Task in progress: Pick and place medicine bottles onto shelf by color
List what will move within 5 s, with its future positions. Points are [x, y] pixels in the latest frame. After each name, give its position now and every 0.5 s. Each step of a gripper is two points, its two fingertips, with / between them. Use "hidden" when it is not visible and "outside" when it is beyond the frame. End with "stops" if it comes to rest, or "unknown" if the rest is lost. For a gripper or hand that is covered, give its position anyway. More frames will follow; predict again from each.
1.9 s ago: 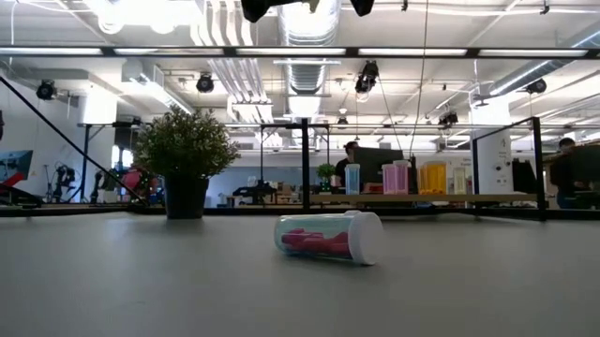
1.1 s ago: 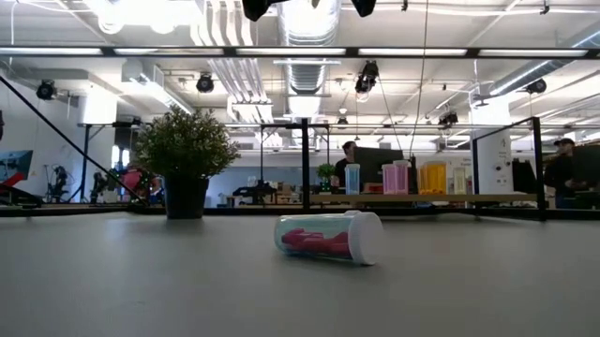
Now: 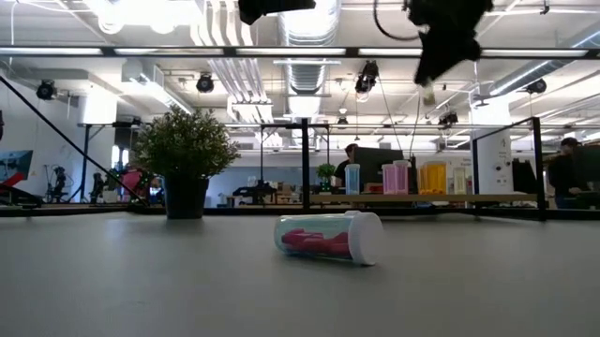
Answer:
pale yellow medicine bottle: [427, 91] [472, 139] [474, 156] [478, 170] [476, 176] [474, 177] stops
robot's left gripper: [314, 2]/outside [312, 5]/outside [312, 6]/outside [312, 5]/outside [312, 6]/outside [312, 7]/outside [312, 10]/outside [312, 10]/outside [312, 10]/outside [310, 14]/outside [310, 15]/outside
robot's right gripper: [415, 84]/[420, 87] [461, 134]/[472, 134] [465, 151]/[478, 151] [470, 166]/[483, 166] [471, 172]/[484, 171] [466, 172]/[478, 172] [465, 173]/[478, 173] [459, 178]/[482, 178] [456, 183]/[479, 186] [455, 186]/[480, 190] [458, 162]/[477, 176]

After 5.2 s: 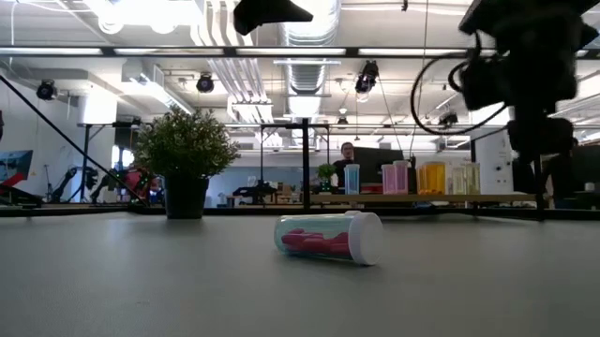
robot's left gripper: [311, 14]/outside [312, 5]/outside outside outside outside outside outside outside outside outside outside
robot's right gripper: [515, 137]/[521, 162] outside outside outside outside outside outside outside outside outside outside

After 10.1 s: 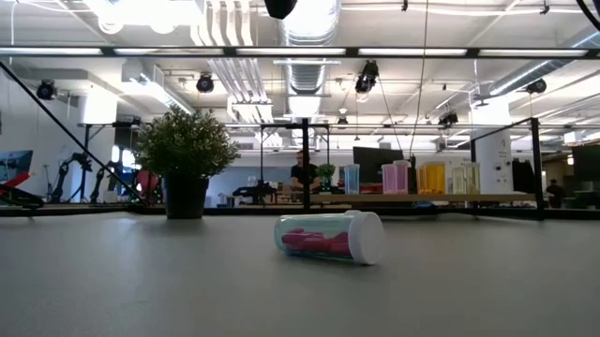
orange medicine bottle: hidden hidden hidden [410, 26] [426, 81] [443, 136] [450, 170] [444, 173] stops
robot's right gripper: outside outside outside [398, 26]/[402, 35] [423, 111]/[436, 115] [439, 159]/[459, 160] [439, 175]/[459, 174] [432, 175]/[452, 175] [425, 181]/[444, 181] [425, 180]/[444, 179] [423, 180]/[451, 179]

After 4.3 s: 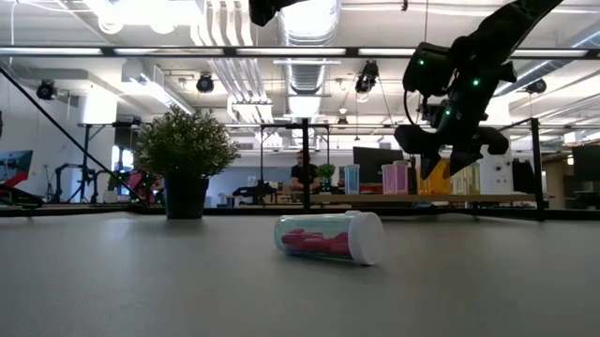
pale yellow medicine bottle: [324, 227] [324, 227] [324, 227] [324, 227] [324, 227] [324, 227] [324, 227] [324, 227] [327, 227] [340, 191] [367, 43]
robot's left gripper: outside outside outside [325, 8]/outside [328, 35]/[335, 3] [309, 131]/[295, 117] [306, 198]/[292, 201] [315, 211]/[301, 222] [318, 233]/[305, 246] [318, 218]/[314, 222] [363, 38]/[368, 31]
robot's right gripper: [425, 182]/[444, 181] [424, 180]/[447, 179] [428, 171]/[459, 171] [450, 152]/[483, 156] [469, 115]/[492, 132] [521, 45]/[521, 95] [536, 99]/[536, 135] [533, 97]/[534, 134] [532, 95]/[533, 134] [532, 81]/[530, 122] outside/[455, 20]

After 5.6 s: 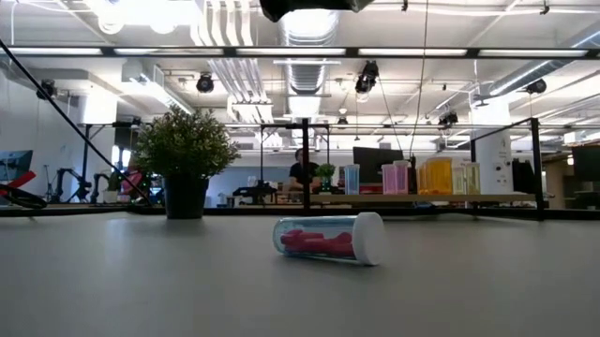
pale yellow medicine bottle: hidden hidden hidden hidden hidden [416, 66] [473, 122] [485, 153] [481, 170] [477, 174] [476, 174]
robot's left gripper: [361, 1]/outside outside outside outside outside [349, 22]/[360, 9] [331, 51]/[342, 45] [315, 67]/[324, 64] stops
robot's right gripper: outside outside outside outside outside [407, 46]/[411, 53] [473, 118]/[482, 117] [472, 152]/[482, 151] [473, 165]/[482, 163] [471, 168]/[478, 166] [472, 168]/[477, 166]

